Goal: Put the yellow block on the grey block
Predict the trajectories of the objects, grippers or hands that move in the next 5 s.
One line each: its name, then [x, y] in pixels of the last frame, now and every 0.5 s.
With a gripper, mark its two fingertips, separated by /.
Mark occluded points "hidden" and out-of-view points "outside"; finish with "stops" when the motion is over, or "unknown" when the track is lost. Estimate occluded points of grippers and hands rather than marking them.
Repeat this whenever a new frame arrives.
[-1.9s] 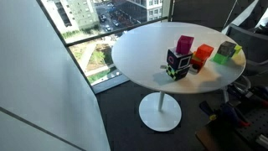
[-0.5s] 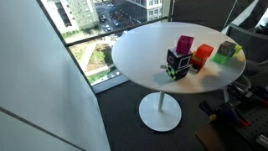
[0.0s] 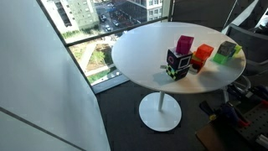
gripper: outside outside/[262, 21] outside/[261, 23] outside/[260, 25] outside/[260, 28] outside/[259, 35] [266, 36]/[256, 41] [264, 38]/[254, 43] [264, 40]/[254, 45] [261, 44]/[251, 49] [258, 47]/[248, 52]

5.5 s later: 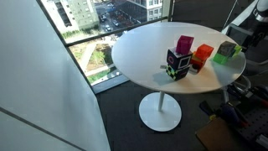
translucent yellow block: [235, 50] [234, 49] [230, 48] [227, 47] [225, 46] [224, 46] stops
gripper: [253, 47]/[243, 52] [250, 47]/[240, 51] [247, 46]/[237, 51] [245, 44]/[234, 48] [241, 44]/[230, 47] [240, 42]/[229, 46] [243, 38]/[232, 41] [241, 35]/[230, 39] [235, 35]/[226, 39] stops

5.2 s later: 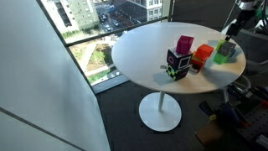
translucent yellow block: [222, 46] [222, 46] [222, 46] [222, 46] [222, 46] [222, 46] [223, 45] [225, 39] [227, 33] [229, 27] [231, 25]
gripper: [234, 36]/[227, 40] [231, 37]/[224, 41] [228, 37]/[221, 42] [227, 38]/[221, 43] [227, 39]/[221, 44] [226, 42]/[221, 46] [225, 43]/[222, 45] [227, 37]/[223, 40] [230, 31]/[226, 34] [234, 25]/[229, 27] [234, 22]/[230, 25]

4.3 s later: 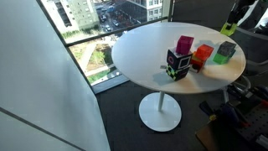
translucent yellow block: [229, 29] [230, 24] [231, 28] [234, 32] [234, 34] [233, 35] [232, 37] [232, 38] stops
gripper: [232, 27]/[228, 29] [235, 22]/[230, 25] [235, 25]/[230, 27] [238, 30]/[234, 33] [239, 32]/[234, 36] [236, 34]/[232, 38] [235, 35]/[231, 38] [235, 35]/[231, 39] [235, 36]/[231, 39] [238, 34]/[230, 39] [240, 33]/[232, 39]

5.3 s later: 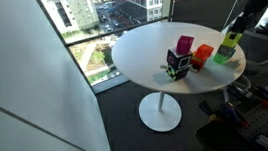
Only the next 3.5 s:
gripper: [240, 33]/[232, 39] [240, 33]/[232, 39] [240, 33]/[231, 38] [238, 29]/[229, 34] [244, 21]/[235, 26] [257, 10]/[246, 16] [266, 3]/[253, 8] outside/[263, 3]

